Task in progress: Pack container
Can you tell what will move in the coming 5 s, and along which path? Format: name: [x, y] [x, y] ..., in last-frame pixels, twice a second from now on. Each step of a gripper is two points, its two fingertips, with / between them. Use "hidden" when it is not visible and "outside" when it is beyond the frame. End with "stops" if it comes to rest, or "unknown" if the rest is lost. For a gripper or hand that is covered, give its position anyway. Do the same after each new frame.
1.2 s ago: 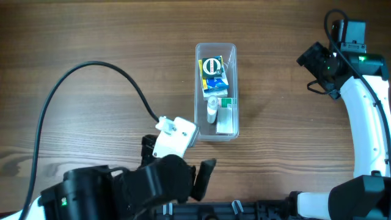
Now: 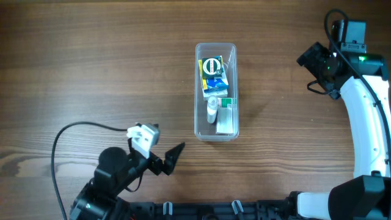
robot's left gripper: [158, 124]/[183, 141] [130, 116]/[160, 127] [117, 114]/[149, 122] stops
robot's right gripper: [307, 60]/[330, 84] [307, 60]/[330, 84] [307, 60]/[330, 84] [307, 60]/[330, 84] [321, 52]/[344, 79] [314, 112]/[337, 136] [338, 110]/[366, 129] [295, 108]/[328, 108] [281, 112]/[313, 111] stops

